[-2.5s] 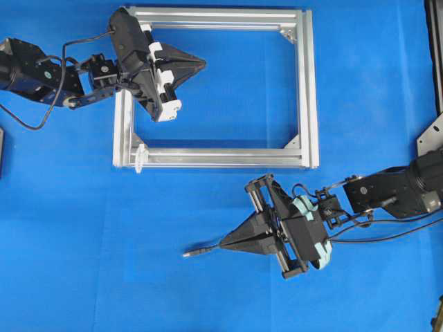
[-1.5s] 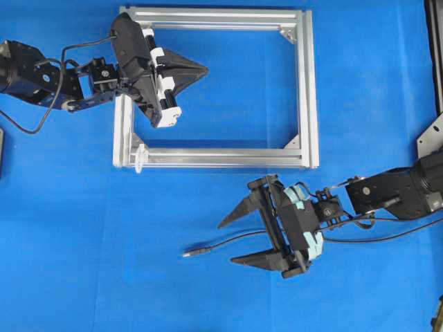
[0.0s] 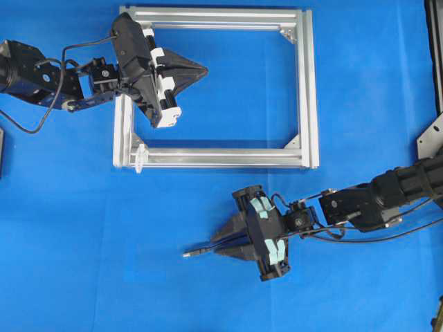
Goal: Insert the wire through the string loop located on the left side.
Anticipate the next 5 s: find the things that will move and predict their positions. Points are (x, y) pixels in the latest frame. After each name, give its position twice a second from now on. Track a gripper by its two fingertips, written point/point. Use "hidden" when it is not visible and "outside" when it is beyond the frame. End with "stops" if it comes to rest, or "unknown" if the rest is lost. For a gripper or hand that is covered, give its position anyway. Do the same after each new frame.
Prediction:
black wire with plug: (314, 237) (314, 235) (314, 233) (314, 232) (314, 232) (314, 231) (312, 217) (308, 191) (300, 194) (294, 196) (294, 196)
robot's right gripper: (217, 254)/(215, 244) (217, 246)/(217, 246) (222, 244)/(222, 243) (223, 244)/(222, 243) (223, 244)/(223, 243) (223, 244)/(223, 244) (217, 220)/(217, 219) (213, 165)/(213, 165) (199, 167)/(199, 167) (183, 169)/(183, 169) (183, 169)/(183, 169)

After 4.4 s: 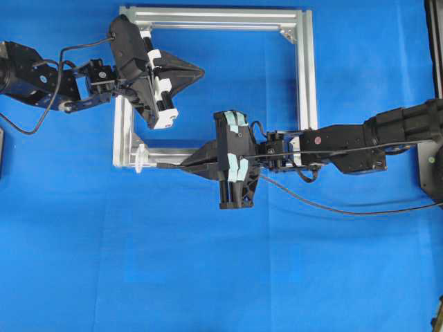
black wire with plug: (294, 196) (294, 196) (294, 196) (294, 196) (294, 196) (294, 196) (291, 196) (285, 195) (279, 195) (275, 195) (275, 195)
robot's left gripper: (203, 71)/(204, 74) (203, 72)/(204, 74) (203, 72)/(204, 74) (203, 72)/(204, 74) (203, 72)/(204, 74) (203, 72)/(204, 74) (204, 72)/(205, 75) (204, 75)/(205, 78) (202, 77)/(203, 79) (146, 83)/(147, 86) (114, 83)/(115, 86)
robot's right gripper: (184, 169)/(184, 169) (183, 169)/(183, 169) (183, 168)/(183, 168) (183, 168)/(183, 168) (183, 168)/(183, 167) (183, 168)/(183, 167) (178, 169)/(178, 168) (151, 162)/(151, 162) (145, 162)/(145, 162) stops

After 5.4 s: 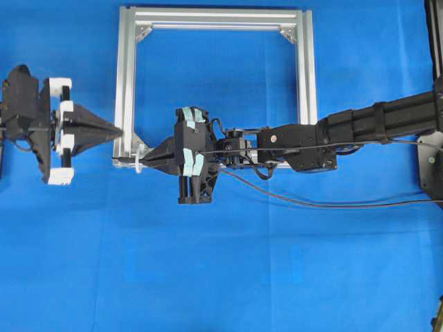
black wire with plug: (275, 195) (275, 195) (275, 195) (275, 195) (275, 195) (275, 195) (275, 195) (275, 195) (272, 195) (267, 194) (262, 194)
robot's left gripper: (120, 133)/(120, 136) (119, 146)/(119, 149) (120, 132)/(117, 176) (124, 137)/(121, 183) (133, 140)/(130, 185) (132, 140)/(130, 185) (132, 143)/(130, 182) (130, 159)/(130, 165) (130, 158)/(130, 165) (130, 158)/(130, 165) (107, 157)/(106, 163)
robot's right gripper: (145, 162)/(145, 162) (145, 162)/(145, 162) (144, 162)/(144, 162) (144, 162)/(145, 162) (144, 162)/(144, 161) (145, 162)/(145, 161) (145, 162)/(145, 161) (144, 162)/(144, 161) (144, 163)/(145, 160) (143, 184)/(147, 140) (143, 185)/(147, 140)

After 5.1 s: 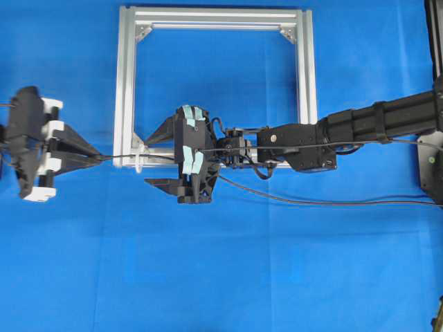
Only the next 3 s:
black wire with plug: (261, 194) (252, 196) (243, 198) (236, 199) (238, 196) (240, 193) (242, 192)
robot's left gripper: (100, 155)/(99, 162) (64, 147)/(63, 154) (40, 134)/(39, 142) (42, 150)/(41, 158) (47, 130)/(36, 178) (48, 123)/(39, 170) (48, 122)/(39, 170)
robot's right gripper: (143, 185)/(147, 140) (143, 185)/(147, 140) (140, 184)/(144, 139) (138, 184)/(142, 139) (138, 184)/(142, 138) (133, 177)/(138, 128) (134, 169)/(138, 117)

